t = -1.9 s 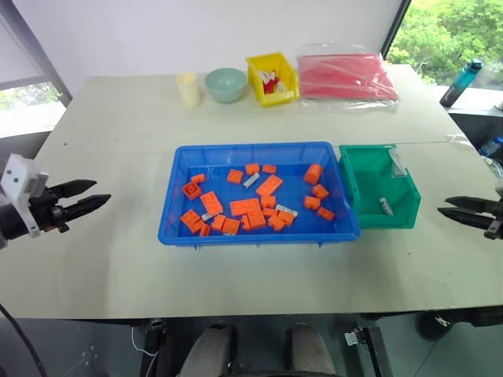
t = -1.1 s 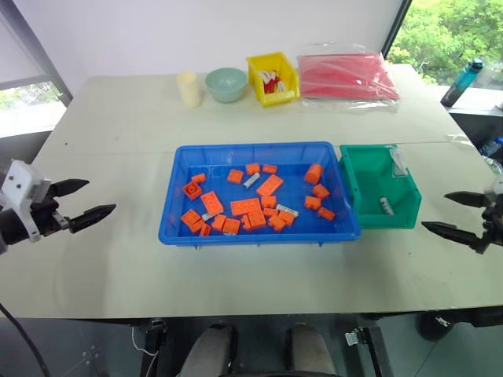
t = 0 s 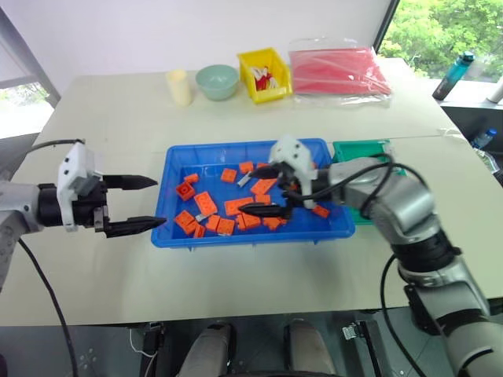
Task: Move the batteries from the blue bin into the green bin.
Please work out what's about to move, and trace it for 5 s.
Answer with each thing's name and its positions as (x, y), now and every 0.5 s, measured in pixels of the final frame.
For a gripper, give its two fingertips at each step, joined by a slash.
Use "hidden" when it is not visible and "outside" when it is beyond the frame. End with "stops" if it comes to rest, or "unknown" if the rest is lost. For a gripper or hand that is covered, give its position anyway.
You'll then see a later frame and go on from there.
grey battery: (204, 216) (200, 217) (196, 218) (192, 217) (189, 214) (188, 214) (188, 214) (182, 221) (251, 211) (320, 202) (360, 197)
grey battery with printed label: hidden (277, 209) (275, 208) (271, 208) (267, 209) (266, 209) (266, 209) hidden hidden hidden (277, 208)
long orange brick: (205, 204) (202, 205) (199, 205) (194, 203) (193, 195) (193, 193) (193, 193) (193, 193) (197, 192) (202, 190) (203, 190)
left gripper: (159, 183)/(167, 220) (155, 189)/(165, 226) (153, 191)/(164, 229) (152, 191)/(164, 229) (154, 191)/(167, 228) (154, 190)/(167, 227) (148, 197)/(163, 233) (146, 198)/(161, 235) (160, 191)/(174, 226) (174, 183)/(187, 217) (181, 183)/(194, 216)
right gripper: (247, 174)/(237, 208) (218, 175)/(215, 212) (200, 179)/(202, 217) (194, 180)/(197, 210) (200, 173)/(197, 189) (189, 177)/(183, 195) (180, 207)/(195, 224) (178, 218)/(186, 225) (256, 198)/(255, 208) (334, 178)/(324, 191) (361, 160)/(347, 176)

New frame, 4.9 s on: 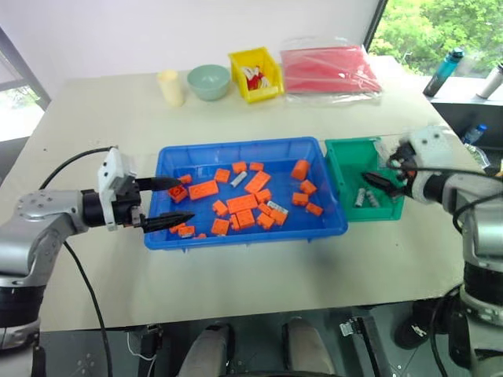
grey battery: (239, 179) (234, 180) (230, 180) (229, 181) (234, 184) (238, 182) (299, 174) (359, 167) hidden hidden hidden
long orange brick: (204, 189) (199, 191) (194, 192) (193, 192) (193, 192) (193, 192) (198, 190) (204, 188) (208, 188) stops
left gripper: (182, 182)/(195, 214) (174, 187)/(190, 220) (165, 190)/(184, 224) (161, 188)/(180, 223) (160, 181)/(181, 215) (161, 177)/(181, 211) (179, 175)/(196, 208) (197, 172)/(212, 206) (208, 178)/(219, 211) (213, 187)/(222, 222) (212, 187)/(221, 223)
right gripper: (377, 159)/(361, 174) (298, 166)/(294, 184) (232, 173)/(237, 193) (224, 177)/(227, 199) (232, 180)/(234, 189) (236, 179)/(237, 186) (296, 172)/(295, 178) (357, 165)/(352, 169) (331, 173)/(319, 187) (291, 186)/(285, 203) (286, 195)/(282, 207)

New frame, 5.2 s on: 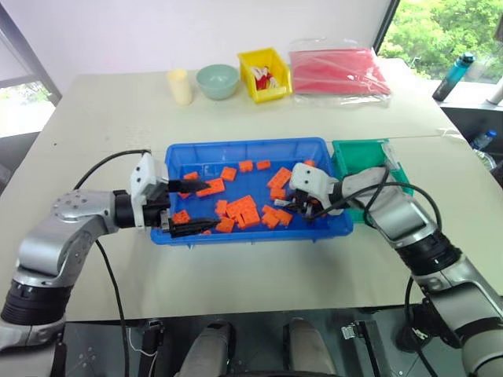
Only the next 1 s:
grey battery with printed label: (285, 204) (321, 197) (356, 189)
left gripper: (211, 185)/(221, 221) (199, 178)/(211, 210) (187, 170)/(202, 199)
right gripper: (286, 200)/(282, 207) (329, 181)/(316, 196) (373, 163)/(351, 184)

